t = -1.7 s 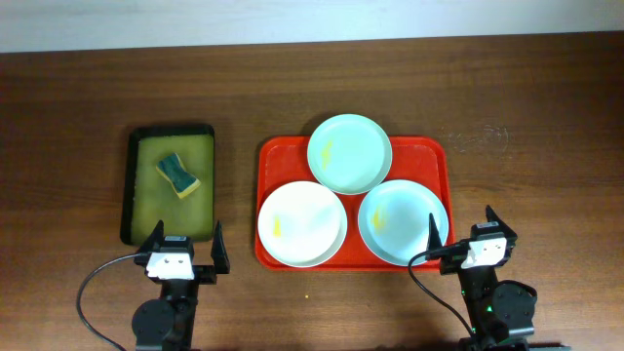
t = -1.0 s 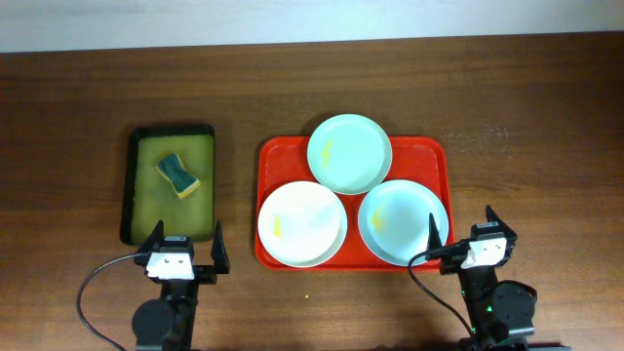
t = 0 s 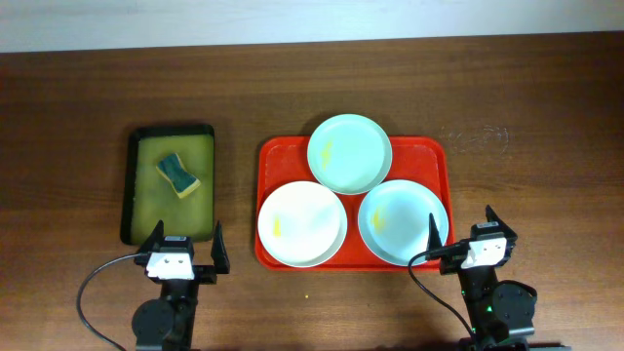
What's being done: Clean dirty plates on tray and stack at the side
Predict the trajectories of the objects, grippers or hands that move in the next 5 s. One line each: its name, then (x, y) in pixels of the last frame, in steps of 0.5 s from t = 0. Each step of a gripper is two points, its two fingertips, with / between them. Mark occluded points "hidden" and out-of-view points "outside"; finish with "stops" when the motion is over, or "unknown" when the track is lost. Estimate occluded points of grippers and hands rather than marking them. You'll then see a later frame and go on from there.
robot's left gripper: (164, 222)/(217, 222) (164, 222)/(217, 222) (164, 222)/(217, 222) (164, 222)/(217, 222) (164, 222)/(217, 222) (164, 222)/(217, 222) (206, 209)/(256, 239) (201, 199)/(254, 235) (191, 164)/(241, 171) (157, 175)/(203, 167) (132, 187)/(177, 164)

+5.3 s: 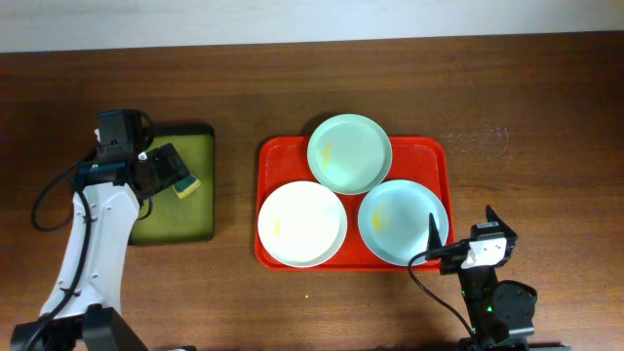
green and yellow sponge: (178, 175) (178, 175) (178, 175) (178, 175) (178, 175) (178, 175) (178, 175) (178, 175) (178, 177) (176, 178) (168, 166)
robot's left gripper: (129, 192)/(173, 167) (139, 192)/(176, 172) (135, 191)/(179, 167) (138, 191)/(183, 169) (144, 189)/(188, 170) (143, 168)/(183, 150) (147, 172)/(186, 155) (159, 187)/(193, 171) (168, 181)/(185, 173) (169, 181)/(181, 175) (156, 185)/(193, 168)

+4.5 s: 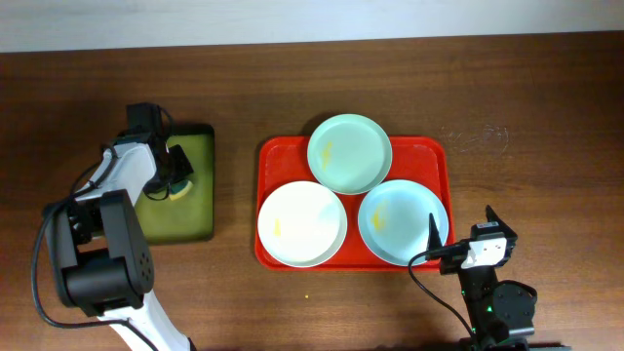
green and yellow sponge: (176, 178) (168, 166) (160, 154) (154, 145) (153, 147) (161, 163) (179, 168) (205, 165) (251, 188) (271, 202) (292, 217)
robot's left gripper: (169, 181)/(181, 175) (156, 185)/(193, 168) (174, 177)/(174, 177) (154, 139)/(154, 139) (165, 162)/(165, 162) (171, 174)/(171, 174) (160, 145)/(160, 145) (202, 158)/(202, 158) (268, 189)/(268, 189) (309, 222)/(310, 222) (286, 202)/(330, 201)

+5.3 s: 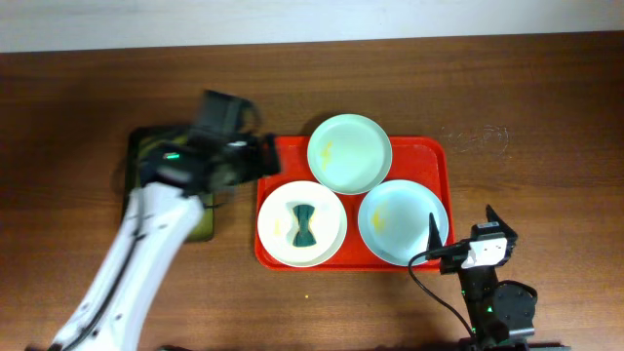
green and yellow sponge: (304, 225) (304, 225) (304, 225) (304, 225) (304, 225) (304, 225) (304, 225) (304, 225) (301, 225) (290, 215) (287, 210)
robot's left gripper: (223, 168)/(272, 154) (191, 183)/(240, 162) (191, 183)/(240, 163) (191, 183)/(240, 163) (191, 183)/(240, 163) (195, 184)/(237, 166) (257, 204)/(282, 200) (296, 234)/(317, 235) (300, 229)/(306, 229) (263, 222)/(263, 222) (298, 207)/(298, 207)
robot's right gripper: (433, 213)/(486, 206) (423, 228)/(467, 195) (402, 188)/(412, 185) (348, 212)/(365, 211) (339, 213)/(353, 211) (339, 219)/(349, 217) (343, 219)/(343, 219) stops

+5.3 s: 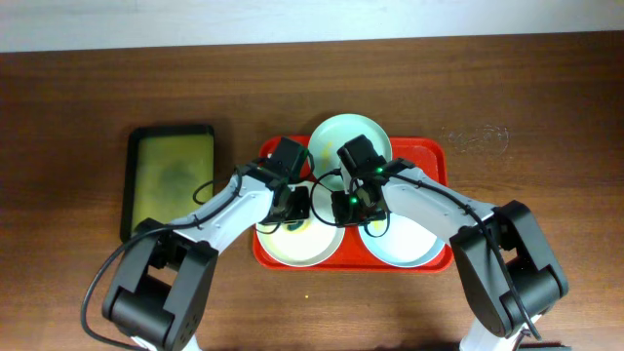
green and yellow sponge: (295, 213) (292, 210) (291, 230) (261, 211) (208, 192) (181, 193) stops
white plate: (300, 223) (300, 223) (299, 223) (302, 222) (312, 204) (321, 186) (327, 175) (384, 147) (467, 135) (486, 149) (486, 154)
robot's left gripper: (293, 215)/(293, 215) (277, 212)/(277, 212) (298, 234)/(298, 234) (259, 204)/(259, 204) (195, 187)/(195, 187) (176, 190)/(176, 190) stops
robot's right gripper: (342, 220)/(342, 220) (341, 219)/(341, 219) (341, 219)/(341, 219) (343, 219)/(343, 219) (347, 182)/(348, 182) (339, 153)/(340, 153) (326, 162)/(326, 162) (425, 136)/(426, 136) (521, 158)/(521, 158) (516, 172)/(520, 175) (535, 130)/(547, 139)

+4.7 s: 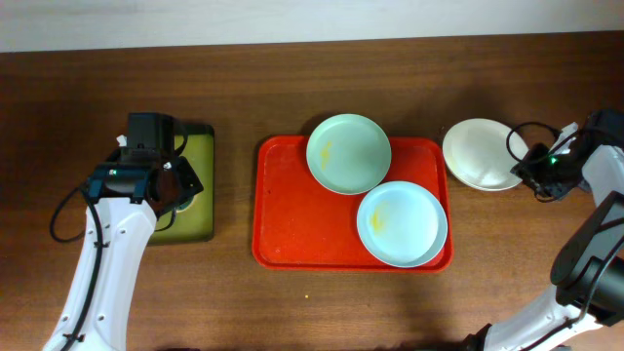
green and yellow sponge: (180, 194) (180, 194) (180, 194) (182, 192) (188, 182) (191, 174) (180, 181) (179, 173) (216, 169) (274, 192) (281, 205)
pale green plate: (349, 154) (349, 154) (349, 154) (345, 159) (325, 184) (308, 204) (305, 204) (303, 205) stops
robot's left gripper: (177, 190)/(177, 190) (177, 190)/(177, 190) (177, 189)/(177, 189) (177, 189)/(177, 189) (200, 177)/(200, 177) (191, 173)/(191, 173) (171, 182)/(171, 182) (177, 188)/(177, 188) (208, 170)/(208, 170) (278, 194)/(278, 194) (291, 210)/(291, 210)
robot's right gripper: (512, 171)/(523, 180) (482, 110)/(500, 118) (381, 150)/(400, 150) (385, 156)/(385, 156) (353, 188)/(353, 188) (353, 197)/(353, 197) (342, 196)/(343, 196) (341, 196)/(341, 196) stops

